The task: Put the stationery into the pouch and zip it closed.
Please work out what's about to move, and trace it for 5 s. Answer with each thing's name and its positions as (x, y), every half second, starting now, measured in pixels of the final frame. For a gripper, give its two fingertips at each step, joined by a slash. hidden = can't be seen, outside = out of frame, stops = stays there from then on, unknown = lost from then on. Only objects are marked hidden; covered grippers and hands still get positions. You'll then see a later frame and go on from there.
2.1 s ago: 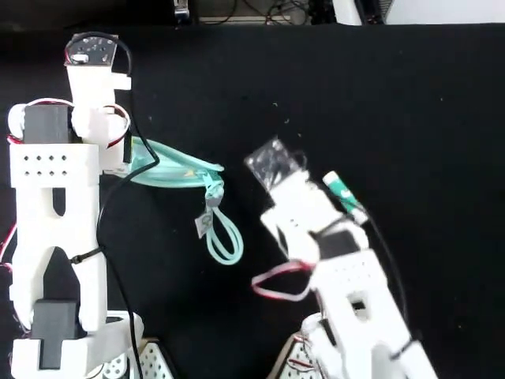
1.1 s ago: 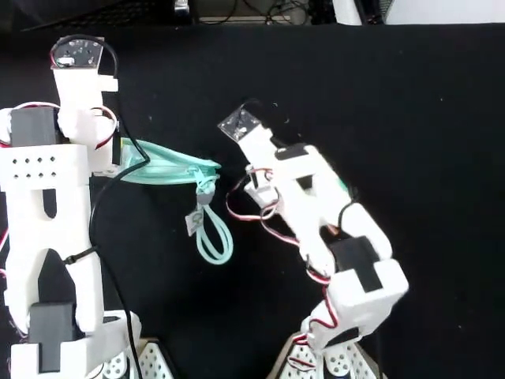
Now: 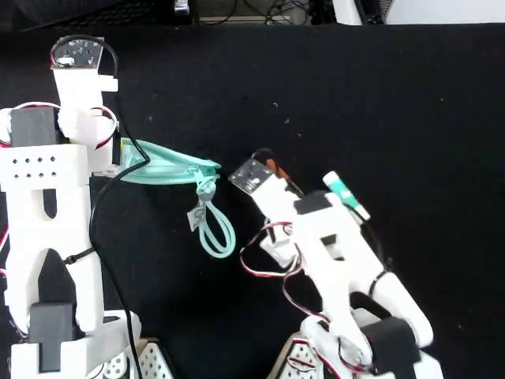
pale pink pen: hidden (282, 238) hidden (244, 183) (183, 171) (180, 171) (177, 171) stops
right gripper: (286, 251)/(294, 246) (278, 240)/(286, 235) (280, 227)/(288, 221) (218, 169)/(234, 154) (169, 169)/(182, 149) (179, 163)/(194, 138) (189, 156)/(206, 127) (209, 163)/(229, 134) (244, 190)/(269, 166) (279, 217)/(308, 199) (287, 215)/(306, 203)

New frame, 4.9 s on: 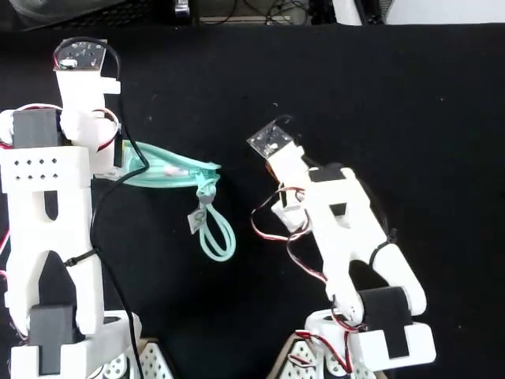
white eraser in sleeve: hidden hidden hidden hidden hidden (289, 238) (288, 239) (250, 224) (203, 205) (157, 186) hidden
right gripper: (287, 216)/(308, 202) (286, 215)/(297, 206) (290, 229)/(301, 220) (278, 231)/(289, 222) (267, 233)/(277, 223) (274, 235)/(285, 226) (277, 237)/(288, 227) (236, 224)/(248, 210) (186, 208)/(200, 189) (137, 192)/(151, 168) (145, 180)/(163, 151)

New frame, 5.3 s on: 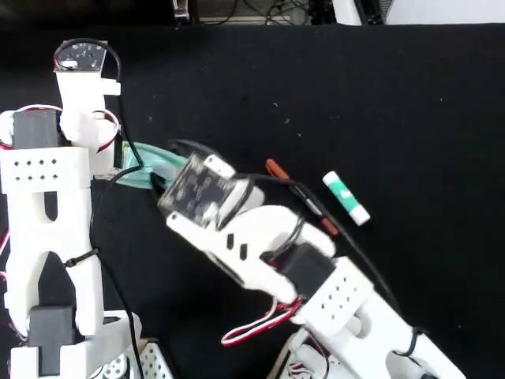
marker with red-brown caps: (302, 197) (302, 197) (302, 197) hidden (295, 197) (295, 226) (294, 255) (294, 237) (260, 193) (198, 182) (152, 182)
right gripper: (151, 172)/(170, 141) (205, 181)/(231, 151) (280, 201)/(307, 183) (280, 178)/(290, 171) (282, 187)/(290, 182) (281, 214)/(288, 208) (279, 241)/(286, 235) (280, 228)/(288, 223) (244, 193)/(259, 180) (180, 189)/(198, 166) (136, 190)/(154, 166)

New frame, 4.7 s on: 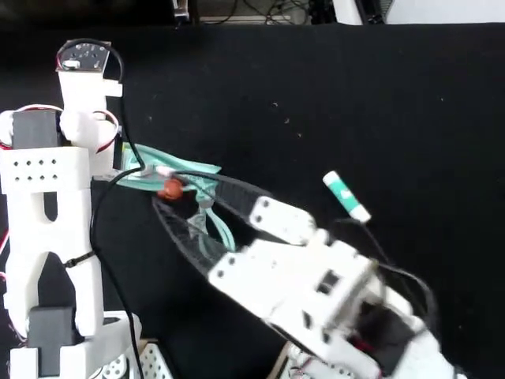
marker with red-brown caps: (171, 189) (140, 177) (148, 170) (155, 164) stops
green and white glue stick: (346, 198) (346, 198) (346, 198) (346, 198) hidden hidden (327, 212) (315, 223) (297, 242) (294, 237) (293, 234)
right gripper: (153, 197)/(170, 173) (125, 186)/(144, 162) (172, 179)/(195, 139) (241, 172)/(276, 131) (314, 182)/(353, 166) (323, 198)/(347, 183) (314, 200)/(331, 189) (300, 214)/(314, 204) (282, 235)/(296, 226) (279, 229)/(293, 220) (275, 214)/(289, 204)

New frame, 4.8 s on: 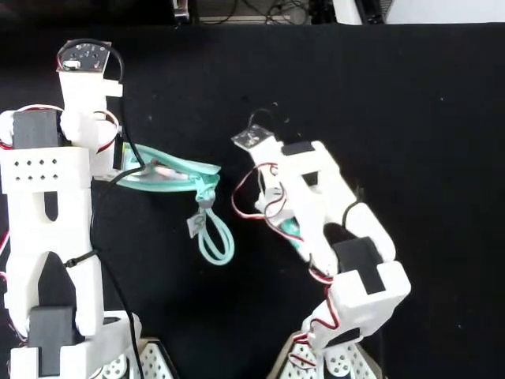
mint green mesh zipper pouch: (173, 178) (173, 178) (173, 178) (172, 177) (171, 175) (171, 177) (168, 170) (166, 168) (168, 172) stops
marker with red-brown caps: (155, 164) (155, 164) (155, 164) hidden hidden hidden (165, 157) hidden hidden hidden hidden
green and white glue stick: (293, 234) hidden (171, 186) (152, 175) (163, 164) (161, 172) stops
right gripper: (279, 225)/(292, 216) (271, 197)/(284, 188) (167, 194)/(185, 169) (131, 181)/(148, 156) (148, 171)/(169, 142) (171, 194)/(206, 146) (183, 208)/(219, 166) (183, 205)/(214, 166) (192, 207)/(217, 170) (202, 204)/(220, 172) (219, 182)/(226, 174)

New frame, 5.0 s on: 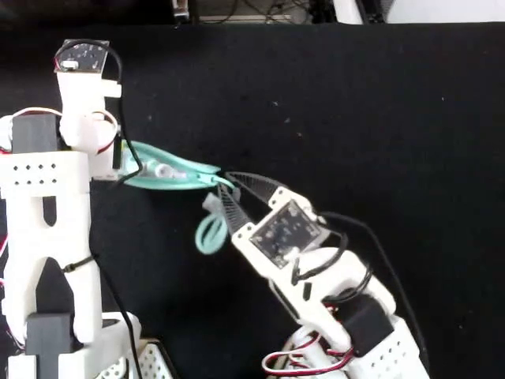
mint green mesh zipper pouch: (171, 174) (170, 171) (165, 160) (161, 149) (157, 139) (152, 123) (151, 115) (153, 113) stops
green and white glue stick: (160, 169) (160, 169) hidden hidden hidden hidden hidden hidden (175, 130) stops
left gripper: (98, 174)/(104, 174) (98, 173)/(104, 173) (97, 164)/(115, 164) (95, 155)/(125, 155) (111, 150)/(145, 149) (103, 145)/(134, 142) (105, 151)/(137, 146) (112, 148)/(143, 145) (119, 144)/(149, 143) (117, 143)/(148, 142) (113, 142)/(144, 140)
right gripper: (219, 182)/(226, 174) (216, 176)/(223, 167) (203, 152)/(210, 144) (190, 127)/(197, 120) (175, 126)/(181, 119) (152, 165)/(157, 156) (152, 162)/(157, 153) (155, 161)/(161, 153) (158, 160)/(164, 152) (157, 161)/(163, 154) (154, 163)/(160, 155)

